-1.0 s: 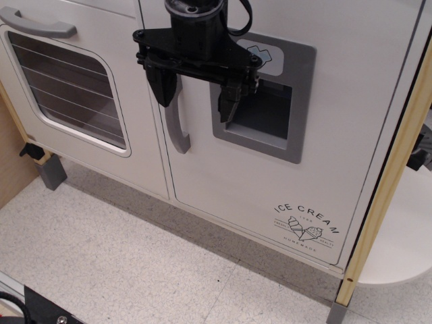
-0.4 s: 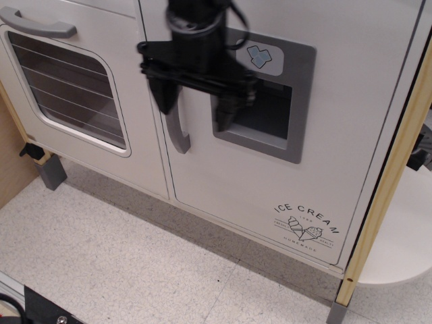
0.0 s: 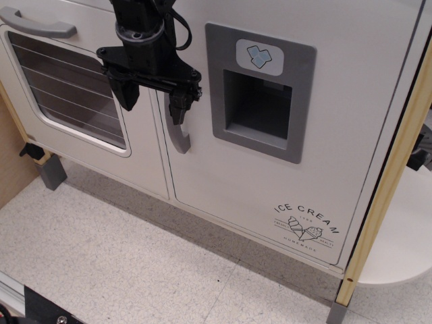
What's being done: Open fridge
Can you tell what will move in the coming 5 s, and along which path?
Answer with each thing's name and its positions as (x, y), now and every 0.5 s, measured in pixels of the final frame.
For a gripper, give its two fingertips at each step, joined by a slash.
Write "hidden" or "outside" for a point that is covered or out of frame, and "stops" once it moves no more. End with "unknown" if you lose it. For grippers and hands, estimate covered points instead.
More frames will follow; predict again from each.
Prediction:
white toy fridge door: (273, 103) (273, 103) (273, 103) (271, 105) (265, 116) (262, 120) (265, 115) (265, 115) (265, 115) (262, 118) (248, 130)
black robot gripper: (128, 111)/(178, 124) (130, 110)/(174, 124) (145, 111)/(187, 125) (157, 113)/(178, 120) (145, 135)/(162, 140) (111, 127)/(138, 133) (47, 96)/(99, 96) (23, 59)/(79, 45) (39, 41)/(93, 24) (63, 48)/(118, 30) (23, 67)/(84, 53)

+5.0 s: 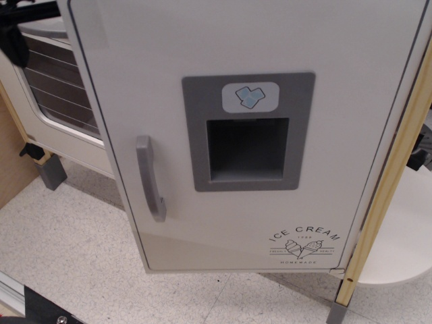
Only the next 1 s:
white toy fridge door: (248, 130) (240, 158) (263, 191)
black robot gripper: (23, 67)/(84, 53) (28, 118)/(90, 109) (92, 171)/(149, 159)

